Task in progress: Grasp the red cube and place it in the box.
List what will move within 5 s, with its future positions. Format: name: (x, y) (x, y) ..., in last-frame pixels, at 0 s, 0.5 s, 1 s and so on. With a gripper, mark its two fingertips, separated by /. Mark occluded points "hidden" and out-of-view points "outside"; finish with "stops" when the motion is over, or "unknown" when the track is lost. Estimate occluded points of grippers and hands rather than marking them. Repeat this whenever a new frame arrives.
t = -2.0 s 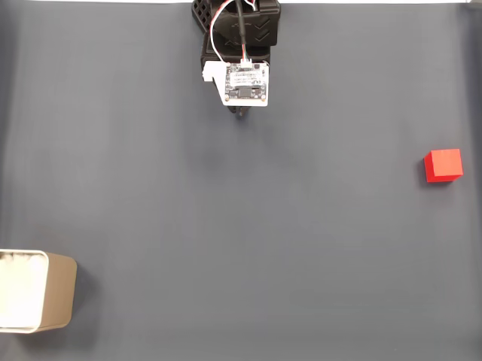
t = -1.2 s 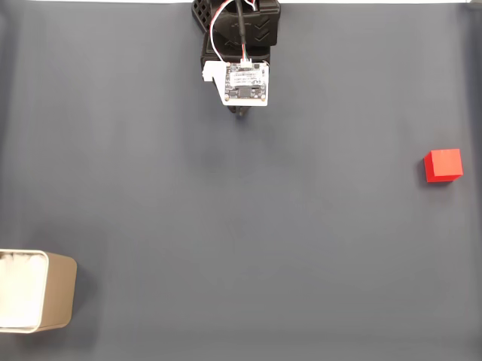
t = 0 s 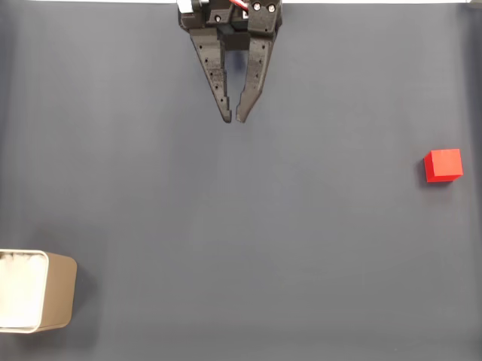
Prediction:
black robot gripper: (228, 121)/(241, 121) (228, 126)/(241, 128) (257, 135)/(269, 135) (305, 135)/(316, 133) (367, 115)/(377, 110) (409, 89)/(419, 81) (436, 93)/(448, 77) (444, 111)/(459, 80) (439, 125)/(460, 87) (434, 140)/(458, 97) (430, 156)/(455, 108)

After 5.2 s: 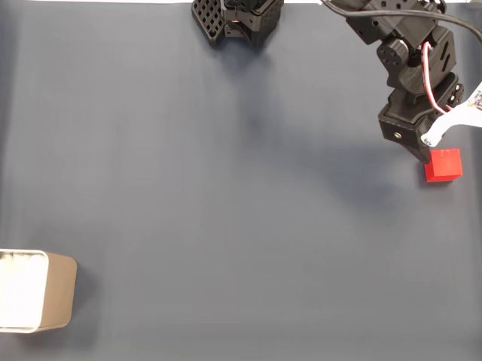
red cube: (443, 165) (443, 165) (443, 165) (443, 165) (443, 165) (443, 165) (443, 165) (444, 162) (445, 161) (446, 160) (450, 159)
black robot gripper: (428, 162)/(454, 112) (427, 168)/(454, 118) (424, 173)/(452, 124) (427, 181)/(455, 132) (430, 188)/(458, 139) (432, 193)/(459, 144) (437, 190)/(462, 144) (432, 180)/(458, 138) (433, 176)/(458, 135) (433, 173)/(458, 133) (440, 173)/(463, 132)

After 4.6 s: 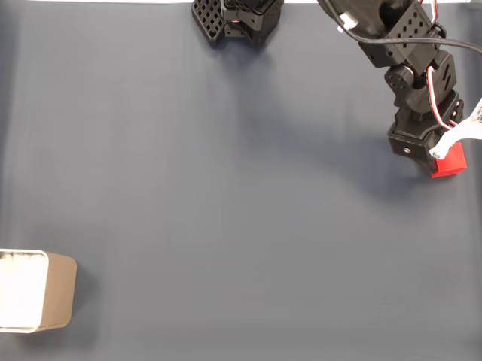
red cube: (447, 160) (451, 159) (456, 158) (458, 155) (457, 155) (457, 156) (455, 158) (452, 160) (441, 170) (407, 191) (348, 218)
black robot gripper: (433, 172)/(458, 132) (442, 174)/(465, 132) (450, 175)/(472, 132) (455, 173)/(474, 133) (451, 169)/(469, 136) (446, 168)/(465, 140) (442, 170)/(463, 143) (438, 173)/(461, 145) (425, 183)/(450, 153) (386, 202)/(419, 174) (326, 225)/(365, 206)

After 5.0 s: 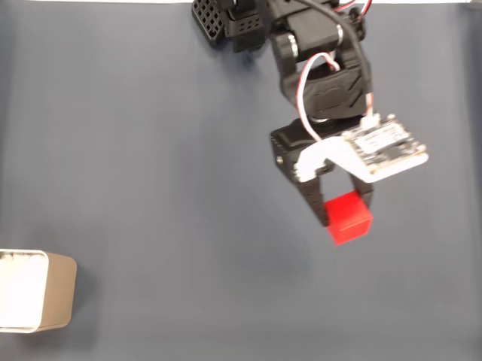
red cube: (348, 218) (284, 242) (217, 264) (145, 278) (97, 287) (48, 295) (15, 287) (3, 283) (0, 283) (0, 286) (10, 290)
black robot gripper: (326, 225)/(365, 206) (262, 245)/(305, 239) (195, 263)/(242, 269) (126, 275)/(171, 287) (78, 282)/(121, 299) (29, 288)/(72, 311) (4, 277)/(38, 304) (0, 271)/(17, 300) (0, 271)/(8, 301) (0, 274)/(6, 304) (0, 275)/(35, 310)

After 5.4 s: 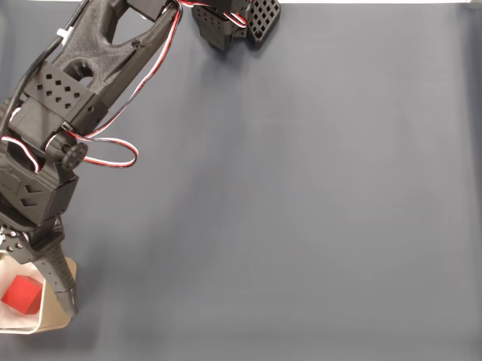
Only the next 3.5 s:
black robot gripper: (0, 275)/(73, 315) (0, 275)/(75, 315) (0, 280)/(45, 307) (79, 278)/(84, 283) (211, 221)/(223, 223) (233, 141)/(242, 143) (234, 112)/(241, 114) (234, 112)/(241, 114)

